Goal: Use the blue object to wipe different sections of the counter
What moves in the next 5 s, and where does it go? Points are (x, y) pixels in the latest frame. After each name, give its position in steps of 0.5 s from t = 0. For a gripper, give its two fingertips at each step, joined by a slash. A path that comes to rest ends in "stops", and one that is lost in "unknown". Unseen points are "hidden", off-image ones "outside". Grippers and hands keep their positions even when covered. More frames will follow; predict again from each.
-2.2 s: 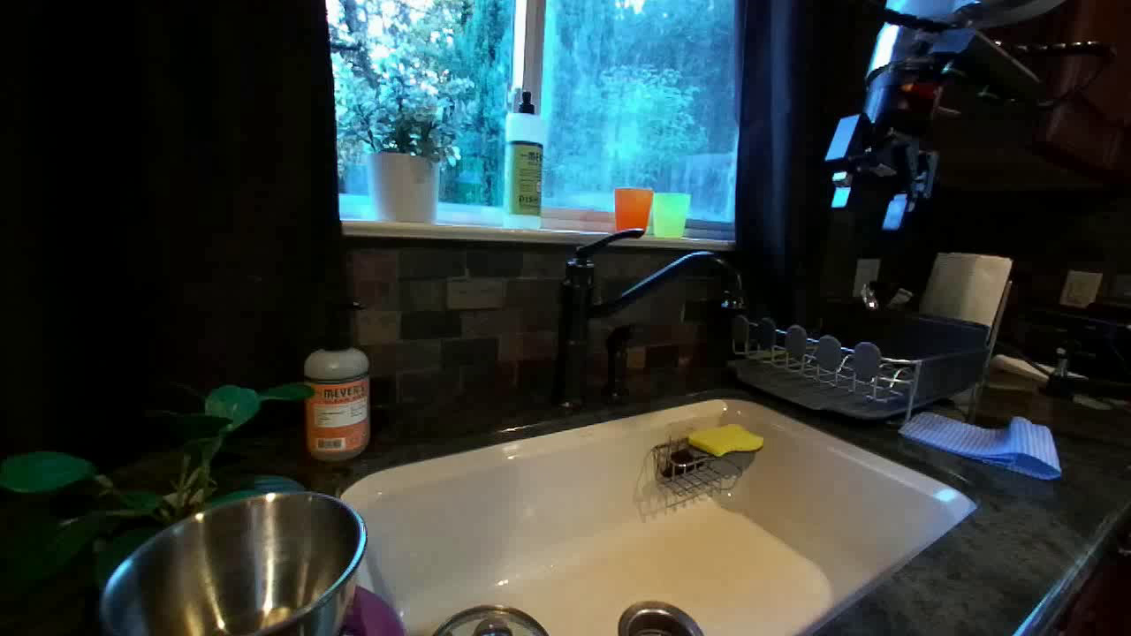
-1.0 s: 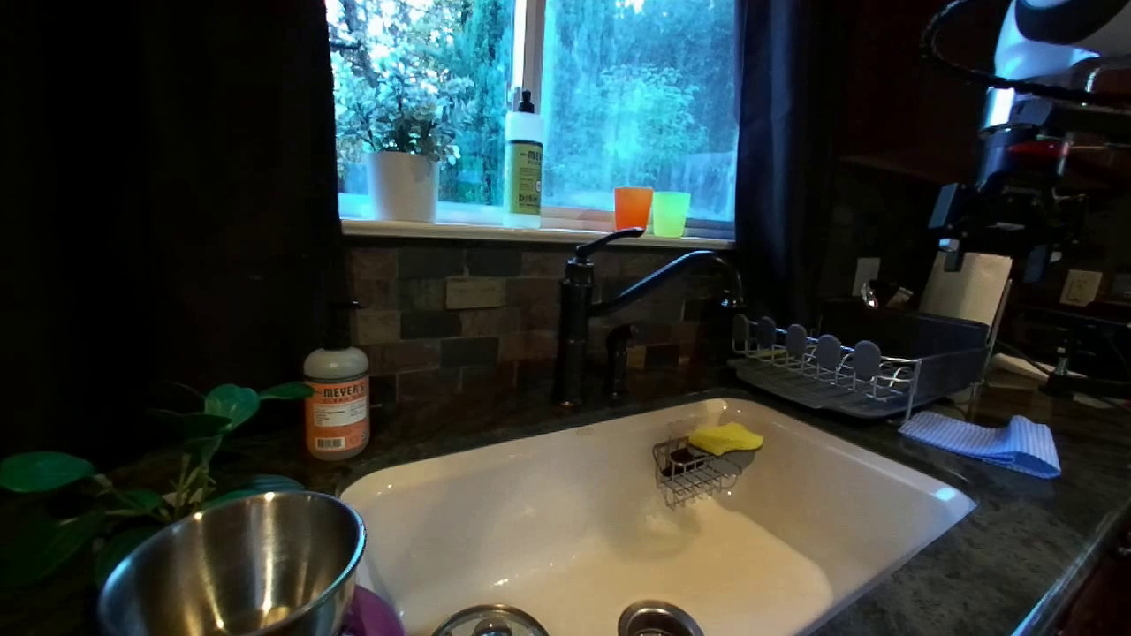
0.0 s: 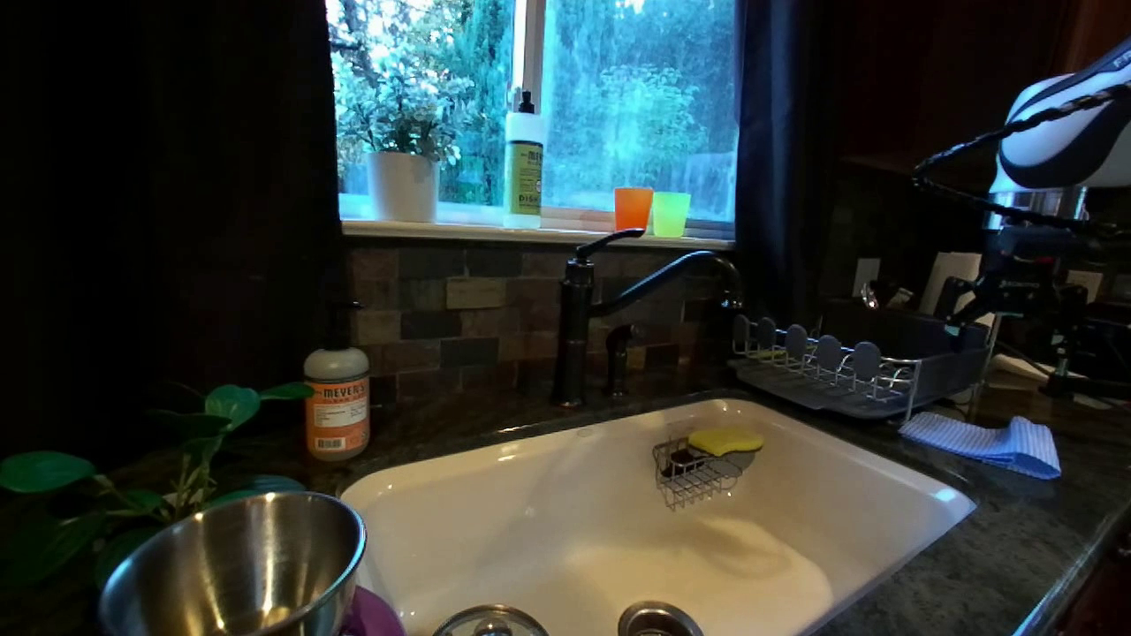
blue striped cloth: (986, 443) (986, 443) (986, 443) (986, 443) (986, 443) (985, 442) (991, 447) (980, 456) (966, 459) (983, 462) (1013, 465)
gripper: (1035, 359)/(959, 354) (1059, 383)/(979, 372) (1050, 395)/(977, 384) (1061, 432)/(984, 421) (1043, 428)/(968, 416) (1025, 451)/(963, 440) (998, 449)/(978, 446) (987, 463)/(978, 464) (962, 468)/(954, 469) (973, 475)/(966, 478) (1010, 473)/(1000, 474)

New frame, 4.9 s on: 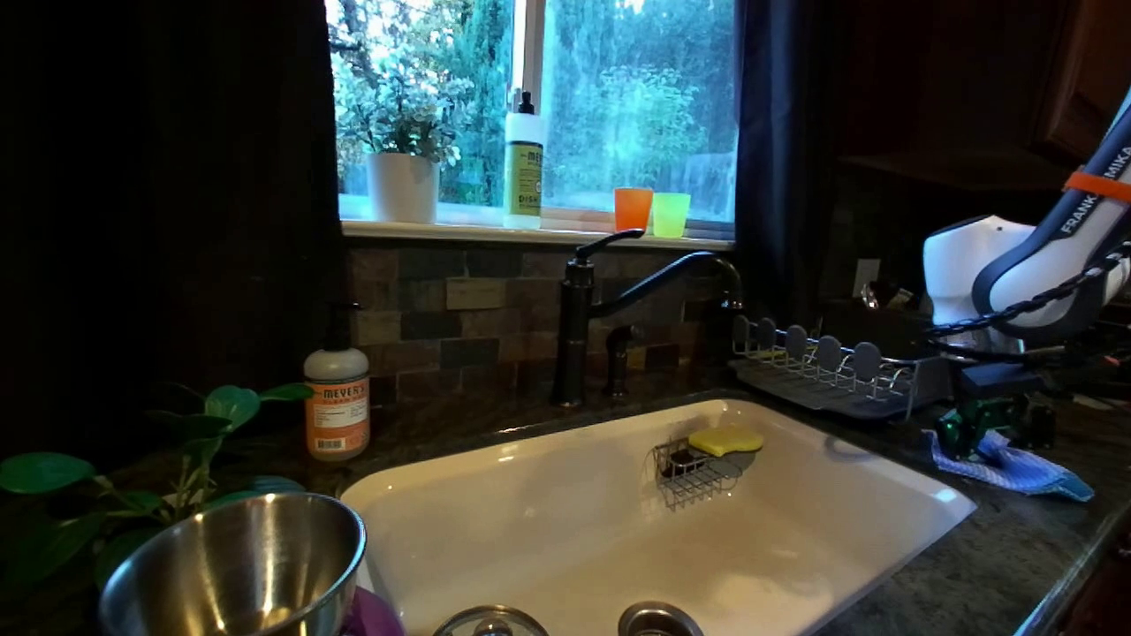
blue striped cloth: (1007, 465) (981, 465) (910, 463) (950, 451) (1033, 460) (1010, 451) (985, 429) (978, 370) (947, 316) (886, 259) (818, 218)
gripper: (1004, 473)/(995, 474) (1012, 473)/(1001, 473) (914, 471)/(905, 471) (947, 459)/(938, 457) (1045, 472)/(1034, 469) (1028, 466)/(1018, 463) (979, 431)/(970, 430) (984, 363)/(977, 364) (956, 311)/(950, 312) (896, 248)/(891, 250) (806, 213)/(802, 216)

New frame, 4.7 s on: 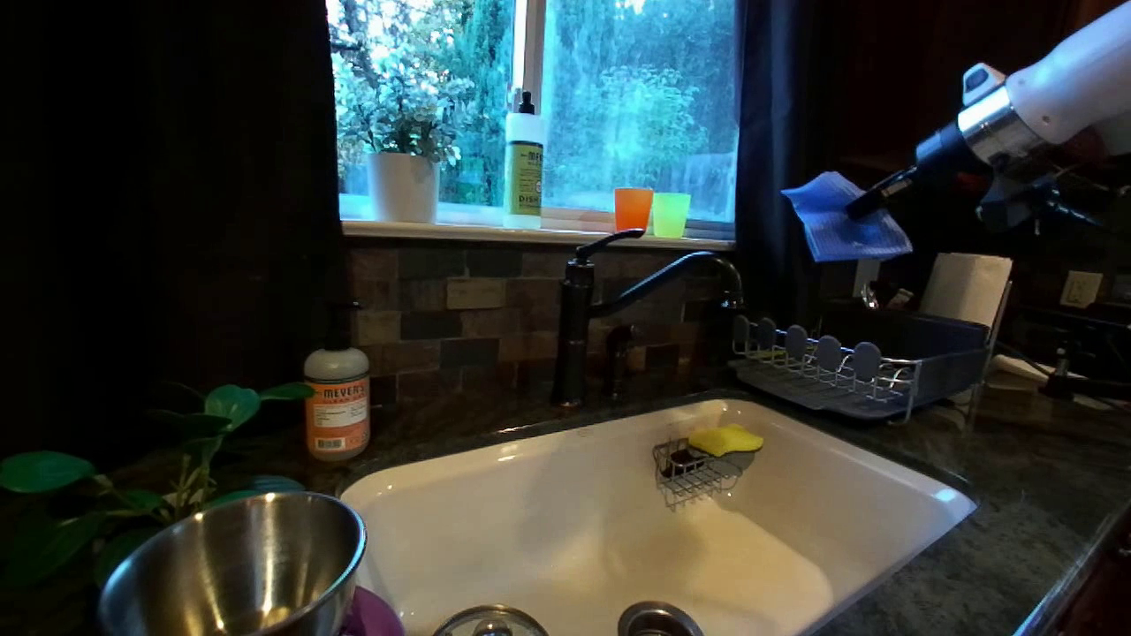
blue striped cloth: (843, 221) (793, 213) (702, 175) (624, 174) (546, 172) (490, 192) (475, 255) (468, 285) (472, 280) (474, 294) (471, 339)
gripper: (850, 217)/(845, 220) (803, 212)/(800, 215) (707, 172)/(705, 176) (569, 132)/(567, 134) (499, 197)/(498, 199) (500, 189)/(498, 192) (480, 259)/(477, 264) (474, 274)/(468, 279) (487, 268)/(483, 272) (481, 272)/(477, 277) (476, 335)/(472, 339)

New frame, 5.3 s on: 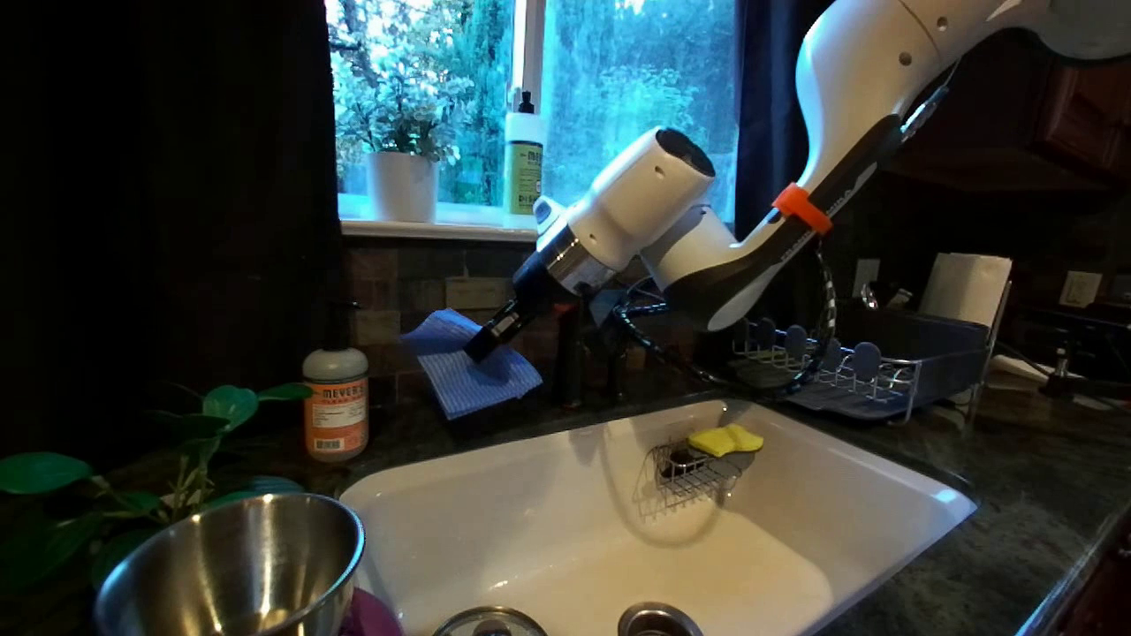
blue striped cloth: (468, 366) (468, 381) (468, 396) (457, 420) (443, 424) (473, 424) (513, 420) (522, 403) (465, 409) (440, 420) (486, 428)
gripper: (476, 354)/(471, 357) (474, 397)/(469, 401) (480, 384)/(475, 387) (462, 415)/(456, 418) (441, 415)/(436, 418) (468, 423)/(461, 426) (535, 415)/(528, 417) (531, 397)/(525, 400) (459, 391)/(453, 393) (441, 423)/(435, 425) (493, 418)/(487, 420)

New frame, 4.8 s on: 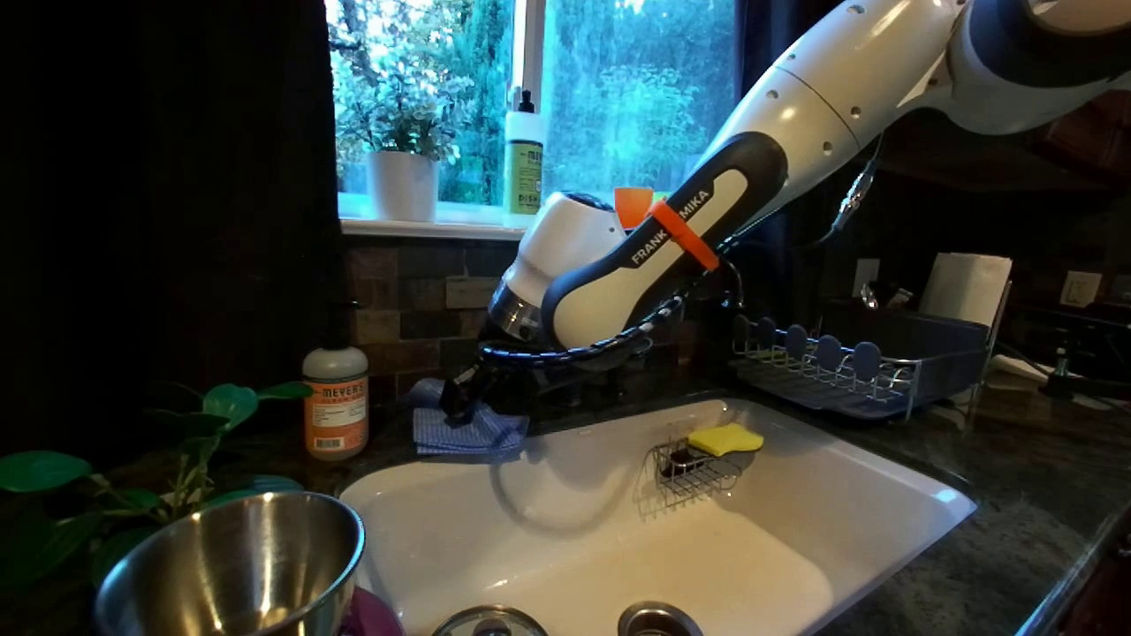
blue striped cloth: (465, 422) (518, 437) (485, 387) (446, 332) (398, 301) (347, 316) (287, 282) (195, 251) (176, 262) (124, 301) (106, 426)
gripper: (468, 421)/(462, 423) (526, 432)/(520, 435) (496, 380)/(489, 383) (464, 323)/(459, 327) (422, 283)/(418, 287) (367, 312)/(363, 318) (333, 257)/(328, 262) (216, 255)/(208, 258) (230, 246)/(222, 248) (163, 292)/(153, 296) (177, 272)/(133, 286)

